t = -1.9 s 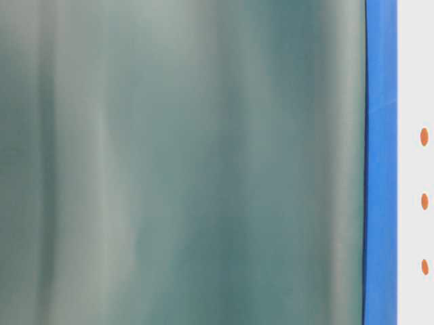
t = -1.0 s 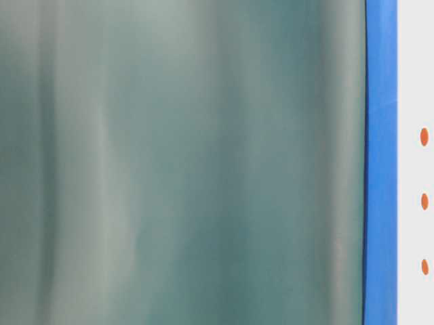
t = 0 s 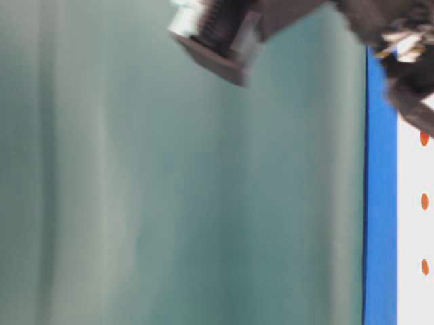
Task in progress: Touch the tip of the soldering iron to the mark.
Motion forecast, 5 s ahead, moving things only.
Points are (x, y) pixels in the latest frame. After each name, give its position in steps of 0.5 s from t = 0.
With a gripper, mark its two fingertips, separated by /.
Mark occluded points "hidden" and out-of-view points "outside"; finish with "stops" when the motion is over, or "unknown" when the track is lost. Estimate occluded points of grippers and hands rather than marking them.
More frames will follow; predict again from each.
red soldering iron: hidden hidden hidden hidden (357, 190) (335, 176) (308, 165) (314, 149) (331, 131) (338, 124) (337, 125)
black robot gripper: outside outside outside outside (389, 157)/(378, 161) (358, 151)/(349, 154) (323, 147)/(317, 149) (327, 130)/(321, 133) (342, 110)/(336, 113) (348, 103)/(342, 106) (348, 104)/(342, 107)

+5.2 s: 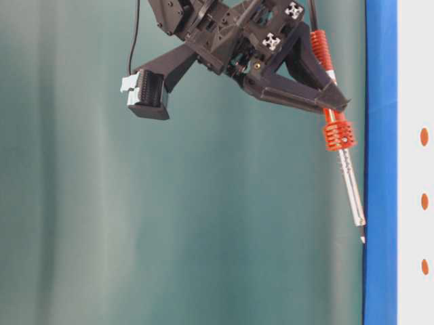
red soldering iron: (337, 125) (370, 145) (382, 150) (393, 156) (394, 155) (392, 155) (371, 154) (313, 153) (320, 135) (323, 107) (324, 83)
black robot gripper: (348, 104)/(342, 107) (380, 124)/(373, 127) (392, 128)/(386, 131) (405, 132)/(398, 135) (405, 132)/(398, 135) (404, 131)/(397, 135) (383, 132)/(377, 136) (325, 131)/(318, 134) (331, 112)/(324, 115) (334, 83)/(327, 86) (335, 58)/(329, 62)

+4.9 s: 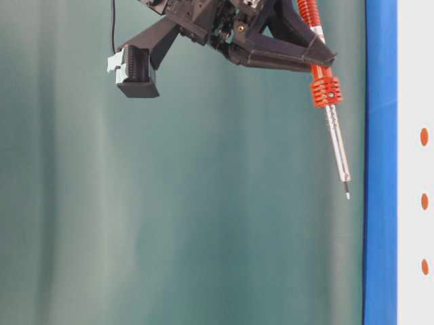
red soldering iron: (324, 83) (324, 83) (323, 83) (337, 85) (364, 87) (391, 90) (397, 90) (397, 89) (393, 86) (312, 94) (307, 91)
black robot gripper: (335, 58)/(329, 62) (335, 58)/(328, 62) (334, 58)/(328, 62) (348, 60)/(341, 64) (375, 62)/(369, 66) (403, 65)/(396, 69) (409, 65)/(403, 69) (410, 64)/(403, 68) (404, 62)/(397, 66) (323, 70)/(317, 74) (319, 68)/(313, 72)

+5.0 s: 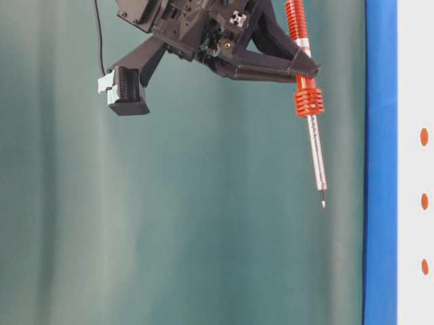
red soldering iron: (307, 91) (309, 67) (310, 42) (311, 20) (311, 20) (326, 20) (377, 23) (392, 22) (397, 21) (397, 21) (369, 23)
black robot gripper: (319, 68)/(313, 72) (320, 45)/(313, 48) (321, 21)/(314, 24) (321, 0)/(315, 2) (321, 0)/(315, 2) (336, 0)/(329, 2) (386, 0)/(379, 3) (403, 0)/(396, 2) (408, 0)/(401, 1) (408, 0)/(401, 1) (380, 1)/(373, 3)

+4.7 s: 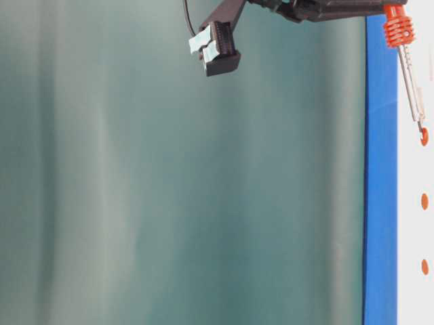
red soldering iron: (397, 21) (344, 25) (300, 26) (300, 23) (318, 1) (369, 0) (398, 95) (407, 191) hidden hidden hidden
black robot gripper: (408, 0)/(401, 1) (355, 2)/(348, 5) (313, 3)/(306, 6) (313, 0)/(306, 3) outside outside (432, 81)/(420, 85) (433, 152)/(430, 156) outside outside outside

